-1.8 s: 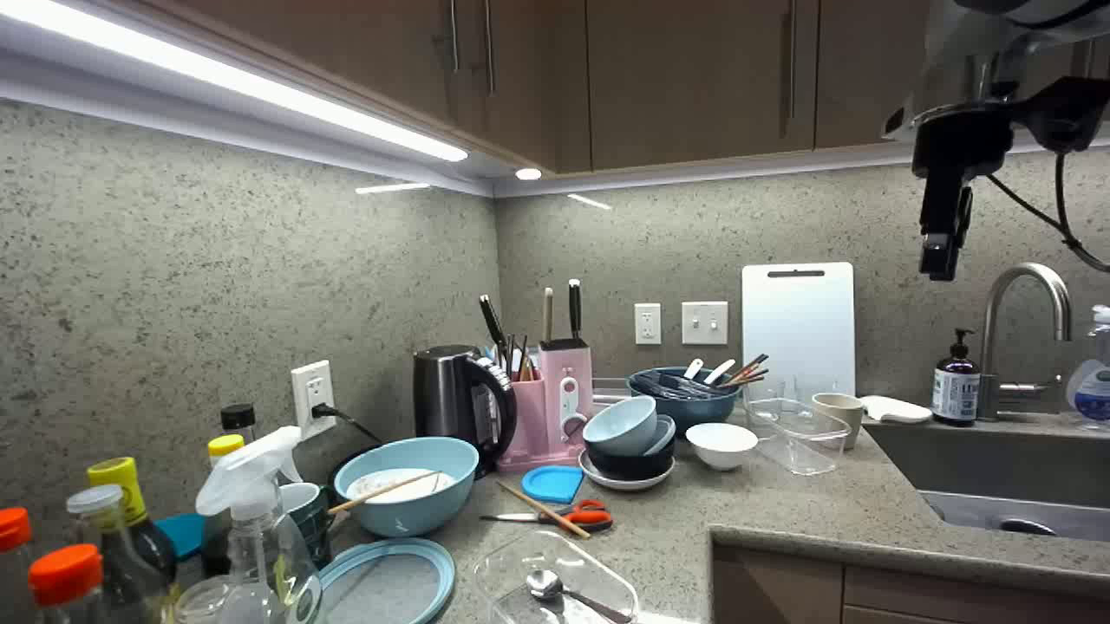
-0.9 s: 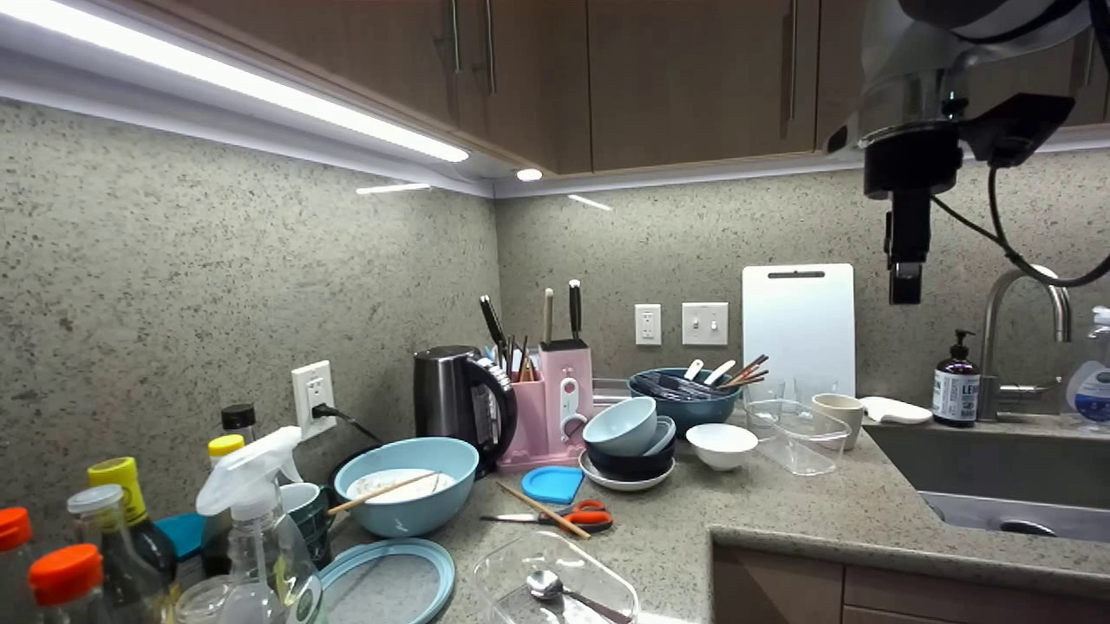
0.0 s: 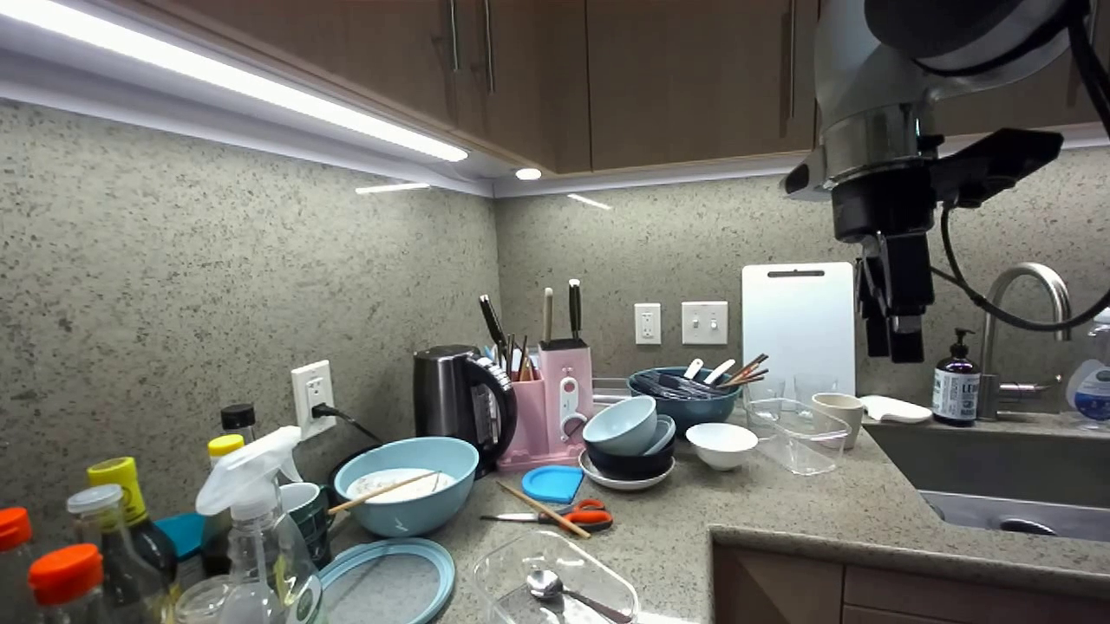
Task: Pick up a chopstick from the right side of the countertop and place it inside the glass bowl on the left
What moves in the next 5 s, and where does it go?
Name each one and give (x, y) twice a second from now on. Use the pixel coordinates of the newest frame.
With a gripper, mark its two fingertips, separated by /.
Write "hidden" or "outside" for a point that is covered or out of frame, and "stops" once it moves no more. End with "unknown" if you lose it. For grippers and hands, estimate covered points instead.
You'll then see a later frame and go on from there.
gripper: (885, 358)/(908, 365) (744, 377)/(751, 398) (721, 388)/(727, 414) (655, 392)/(652, 435) (627, 386)/(623, 434) (626, 402)/(606, 442) (612, 416)/(579, 452) (610, 437)/(570, 469) (605, 476)/(559, 504) (600, 475)/(554, 502) (594, 487)/(551, 516)

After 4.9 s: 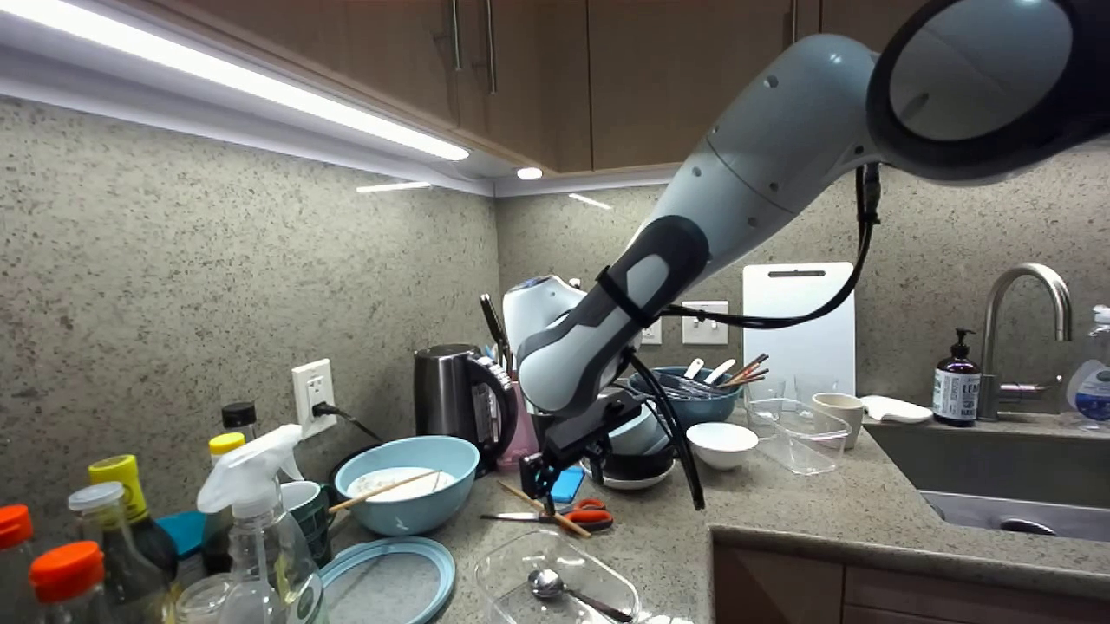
wooden chopstick: (545, 510) (545, 510) (545, 510) (546, 508) (547, 500) (549, 490) (561, 479) (588, 469) (602, 499) (618, 553) (586, 536)
gripper: (597, 484)/(552, 512) (580, 492)/(539, 524) (573, 504)/(543, 529) (563, 510)/(552, 519) (556, 510)/(552, 513) (548, 503)/(544, 505) (586, 489)/(581, 492) (609, 476)/(605, 479) (617, 503)/(613, 507) (639, 558)/(635, 564) (593, 537)/(589, 542)

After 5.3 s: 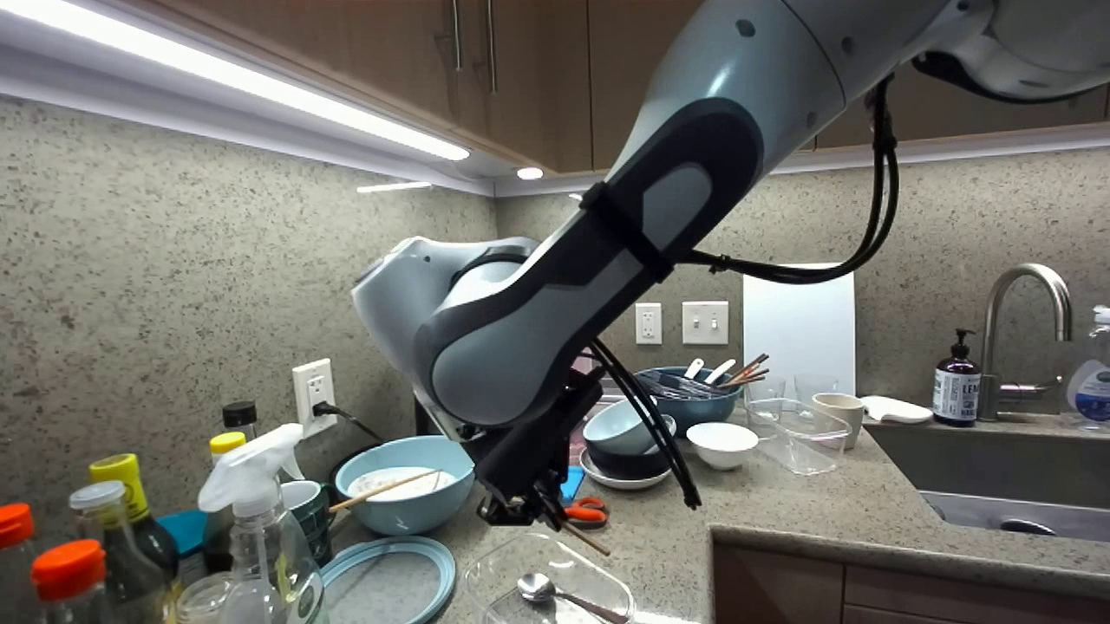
wooden chopstick: (564, 523) (551, 507) (520, 518) (532, 555) (529, 572) (518, 618) (564, 608) (609, 599) (635, 562) (612, 561) (631, 584)
gripper: (561, 519)/(557, 524) (553, 503)/(549, 507) (530, 517)/(525, 521) (551, 558)/(546, 565) (552, 576)/(546, 582) outside outside (657, 622)/outside (643, 562)/(639, 569) (635, 565)/(632, 571) (654, 587)/(651, 594)

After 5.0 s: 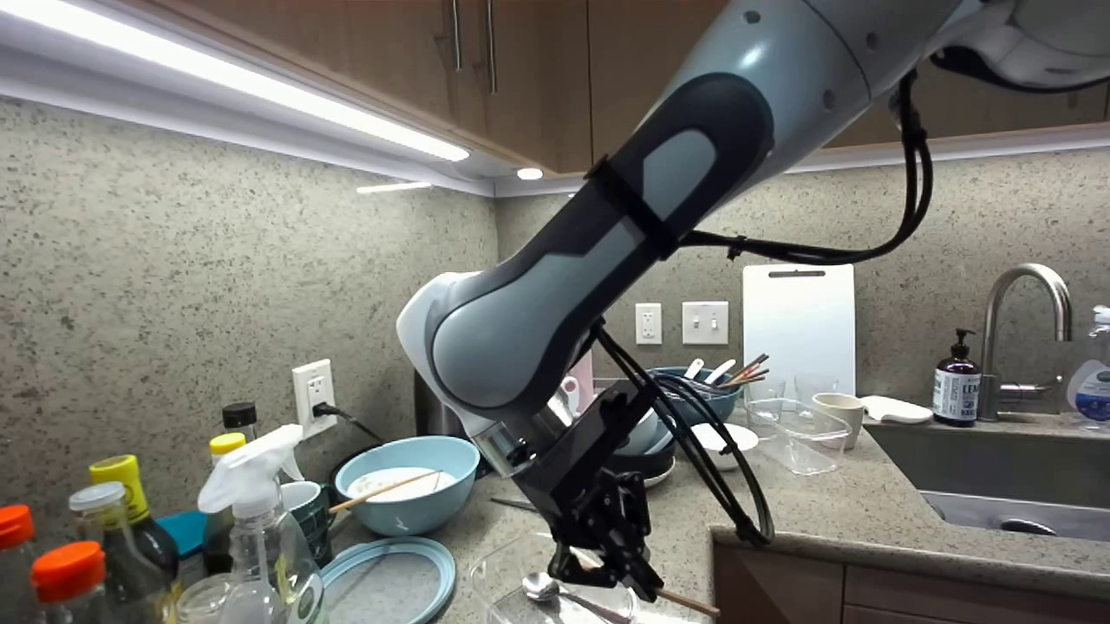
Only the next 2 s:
wooden chopstick: (631, 584) (616, 596) (593, 584) stops
metal spoon: (569, 598) (568, 595) (548, 581) stops
gripper: (654, 587)/(651, 594) (633, 600)/(628, 607) (609, 575)/(599, 589) (610, 548)/(575, 593) (606, 531)/(552, 598)

